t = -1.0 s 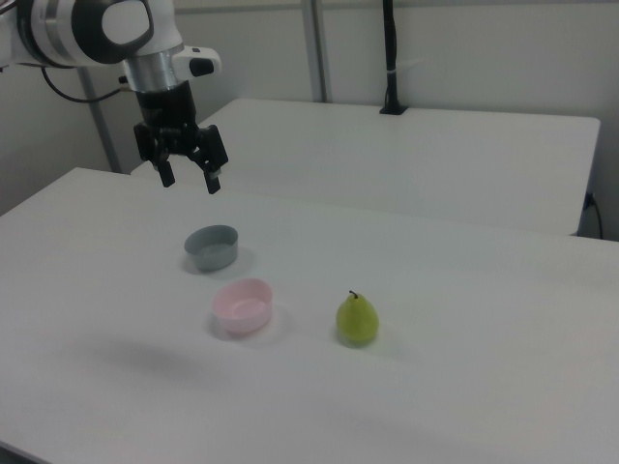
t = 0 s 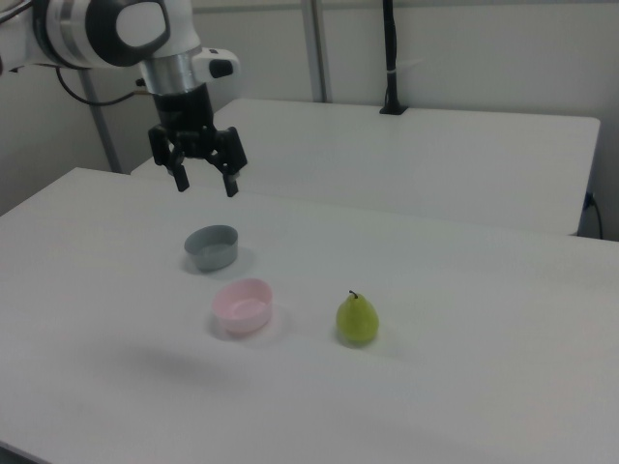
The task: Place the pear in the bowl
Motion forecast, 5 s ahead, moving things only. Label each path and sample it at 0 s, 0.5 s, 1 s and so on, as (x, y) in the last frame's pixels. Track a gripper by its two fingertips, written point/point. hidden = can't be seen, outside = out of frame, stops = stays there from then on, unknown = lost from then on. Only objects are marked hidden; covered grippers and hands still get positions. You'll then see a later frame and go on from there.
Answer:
green pear: (357, 319) (357, 319) (357, 319) (357, 319) (357, 319) (358, 320) (355, 304) (349, 276) (343, 248) (312, 238) (265, 237)
gripper: (232, 194)/(187, 190) (299, 215)/(251, 212) (342, 252)/(293, 251) (370, 290)/(322, 287) (380, 317)/(333, 313) (381, 320)/(335, 316) (381, 326)/(339, 323) (378, 321)/(340, 319) (367, 259)/(327, 258) (335, 234)/(296, 233) (264, 233)/(229, 233)

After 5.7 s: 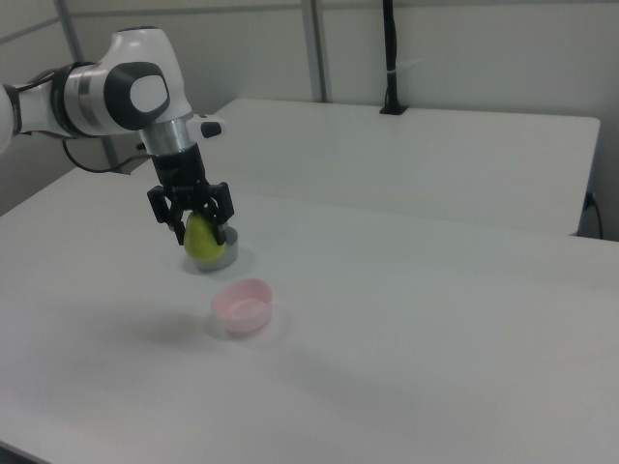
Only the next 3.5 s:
green pear: (204, 237) (219, 260) (235, 284) (243, 297) (245, 301) stops
gripper: (222, 243)/(187, 244) (241, 270)/(207, 270) (259, 296)/(226, 293) (261, 302)/(228, 299) (260, 304)/(226, 301) (261, 300)/(224, 297) (256, 253)/(216, 251) (236, 200)/(195, 198)

